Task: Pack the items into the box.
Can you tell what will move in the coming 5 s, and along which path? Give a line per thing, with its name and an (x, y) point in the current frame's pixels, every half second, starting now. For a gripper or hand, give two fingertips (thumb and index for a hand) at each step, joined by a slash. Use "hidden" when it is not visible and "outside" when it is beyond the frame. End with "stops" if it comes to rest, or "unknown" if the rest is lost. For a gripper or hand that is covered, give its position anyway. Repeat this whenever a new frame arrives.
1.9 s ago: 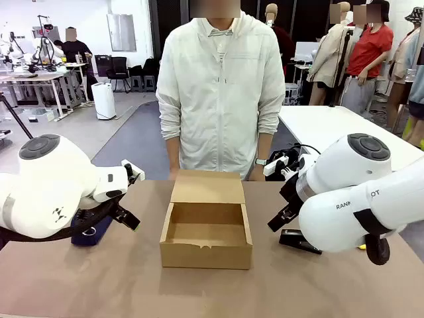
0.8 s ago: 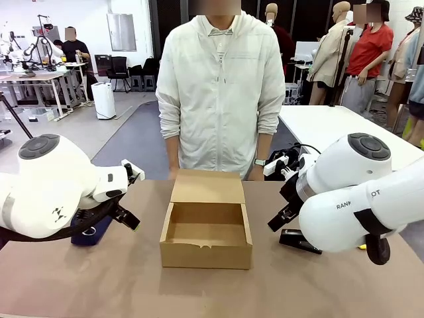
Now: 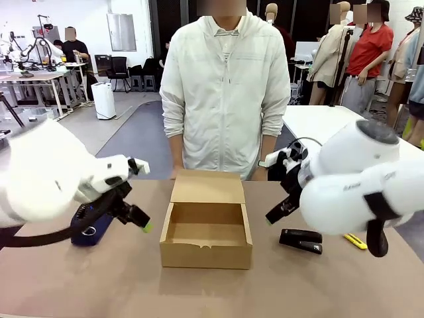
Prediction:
hand on the left: (180, 183)/(176, 189) (184, 179)/(178, 185) (146, 158)/(140, 155) (129, 164)/(108, 172) (127, 168)/(107, 178) (127, 166)/(109, 177) (140, 167)/(132, 177) (166, 175)/(162, 177) (172, 181)/(168, 185) (178, 185)/(174, 191) (180, 185)/(176, 192)
hand on the right: (252, 185)/(254, 192) (256, 185)/(258, 192) (262, 185)/(264, 193) (245, 184)/(248, 191) (242, 181)/(245, 188) (242, 181)/(245, 188) (241, 182)/(244, 189) (242, 184)/(244, 191) (248, 185)/(251, 192) (251, 185)/(253, 192) (252, 185)/(255, 192)
robot's left gripper: (148, 229)/(127, 219) (92, 147)/(78, 168) outside outside outside (52, 132)/(37, 156) (76, 157)/(48, 162) (77, 158)/(49, 163) (94, 190)/(68, 192) (103, 215)/(78, 216) (100, 222)/(78, 222)
robot's right gripper: (292, 209)/(269, 222) (320, 168)/(303, 153) (420, 167)/outside outside outside stops

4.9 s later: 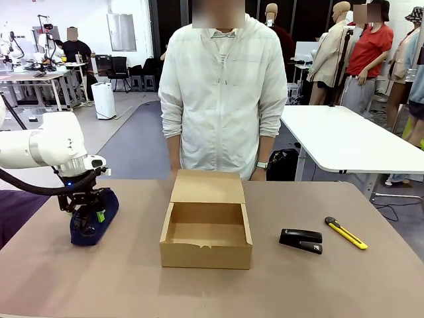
navy blue zippered pencil case: (94, 216) (94, 215) (93, 212) (73, 189) (52, 170) (64, 172) (126, 180) (199, 193) (210, 194) (206, 205) (205, 222)
robot's left gripper: (101, 221)/(77, 222) (96, 222)/(83, 222) (91, 217)/(90, 217) (70, 196)/(68, 196) (51, 179)/(49, 180) (54, 177)/(52, 177) (122, 180)/(120, 180) (198, 199)/(198, 198) (202, 196)/(202, 195) (201, 204)/(201, 203) (201, 228)/(201, 227)

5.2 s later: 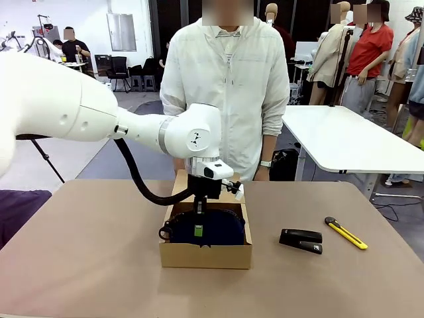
hand on the left: (184, 185)/(180, 192) (183, 185)/(179, 192) (183, 185)/(179, 192) (183, 185)/(179, 192) (183, 186)/(179, 192) (183, 186)/(179, 193) (184, 186)/(180, 193) (182, 186)/(178, 193) (174, 185)/(172, 193) stops
hand on the right: (254, 184)/(256, 191) (254, 184)/(256, 191) (254, 184)/(256, 191) (254, 184)/(256, 191) (254, 184)/(256, 190) (257, 180)/(261, 184) (269, 175)/(276, 175) (309, 187)/(327, 197) (305, 185)/(323, 196) (305, 187)/(323, 198) (301, 187)/(319, 197)
robot's left gripper: (200, 233)/(200, 232) (202, 234)/(203, 229) (204, 209)/(205, 198) (159, 149)/(154, 149) (48, 147)/(48, 164) (46, 149)/(47, 168) stops
robot's right gripper: outside outside outside outside outside outside outside outside outside (402, 184)/(391, 155) (365, 197)/(337, 187)

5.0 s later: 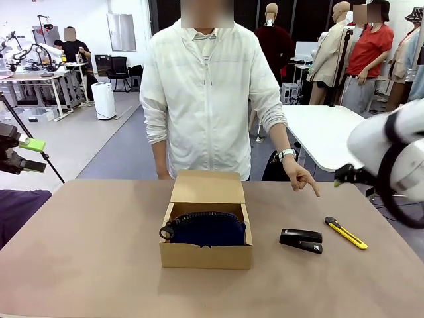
hand on the left: (171, 184)/(168, 192) (174, 185)/(171, 193) (177, 184)/(174, 192) (180, 183)/(177, 191) (185, 183)/(182, 191) (186, 184)/(183, 191) (179, 182)/(176, 190) (177, 180)/(175, 187) (177, 180)/(175, 187) (178, 185)/(175, 191) (178, 185)/(175, 191)
hand on the right: (301, 187)/(319, 197) (286, 181)/(296, 189) (262, 182)/(266, 189) (265, 182)/(268, 189) (265, 184)/(267, 191) (265, 185)/(267, 192) (257, 185)/(259, 192) (253, 185)/(255, 192) stops
robot's right gripper: (365, 197)/(337, 187) (370, 208)/(341, 203) (381, 224)/(350, 223) (366, 223)/(337, 223) (359, 227)/(336, 237) (358, 228)/(338, 241) (360, 230)/(340, 236) (356, 226)/(337, 233) (357, 229)/(338, 237) (351, 229)/(339, 234) (348, 230)/(343, 233)

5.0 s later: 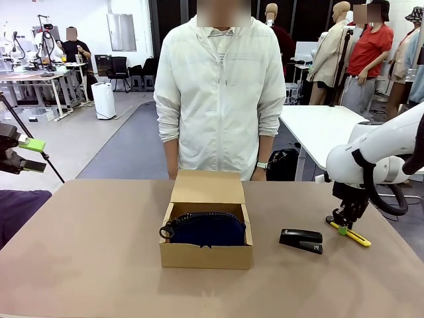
yellow utility knife: (348, 231) (350, 229) (380, 211) (381, 213) (323, 211) (227, 205) (201, 197) (206, 201) hidden hidden hidden
hand on the right: (251, 185)/(253, 192) (251, 185)/(253, 192) (251, 185)/(253, 192) (251, 185)/(253, 192) (251, 185)/(253, 192) (253, 185)/(255, 192) (255, 178)/(257, 184) (260, 174)/(264, 177) (256, 183)/(258, 189) (256, 184)/(258, 191) (255, 185)/(257, 192)
robot's right gripper: (348, 230)/(343, 233) (349, 229)/(344, 232) (378, 211)/(371, 214) (382, 213)/(375, 216) (342, 197)/(337, 202) (226, 202)/(225, 209) (201, 195)/(201, 202) (206, 199)/(207, 205) (210, 200)/(211, 210) (210, 192)/(211, 212) (223, 177)/(222, 198)

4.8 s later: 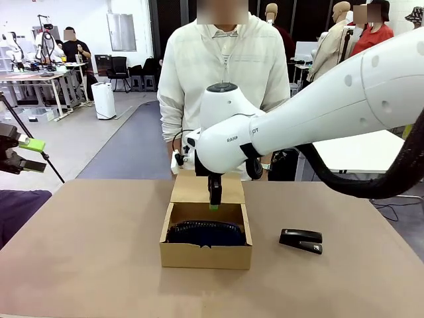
hand on the left: (181, 185)/(178, 192) (180, 185)/(177, 192) (180, 185)/(176, 192) (180, 185)/(176, 192) (188, 155)/(186, 163) (189, 88)/(190, 87) (192, 115)/(190, 115) (200, 183)/(192, 194) (195, 179)/(188, 188) (190, 174)/(184, 183) (184, 173)/(178, 181)
hand on the right: (256, 185)/(258, 192) (255, 185)/(257, 192) (252, 186)/(254, 193) (252, 186)/(254, 193) (252, 156)/(253, 164) (257, 87)/(256, 85) (237, 114)/(242, 115) (214, 184)/(224, 198) (224, 181)/(232, 193) (235, 179)/(241, 188) (245, 178)/(249, 185)
robot's left gripper: (44, 148)/(45, 167) (44, 148)/(45, 167) (44, 148)/(45, 167) (44, 148)/(45, 167) (44, 148)/(45, 167) (44, 148)/(45, 167) (44, 148)/(45, 167) (44, 148)/(45, 167) (85, 141)/(82, 161) (135, 153)/(126, 173) (137, 155)/(128, 175)
robot's right gripper: (213, 185)/(213, 206) (253, 180)/(252, 195) (347, 183)/(340, 179) (377, 184)/(382, 159) (383, 183)/(385, 161) (384, 184)/(387, 162) (384, 184)/(387, 162) (384, 184)/(387, 162) (357, 180)/(359, 158) (289, 188)/(281, 170) (286, 189)/(278, 171)

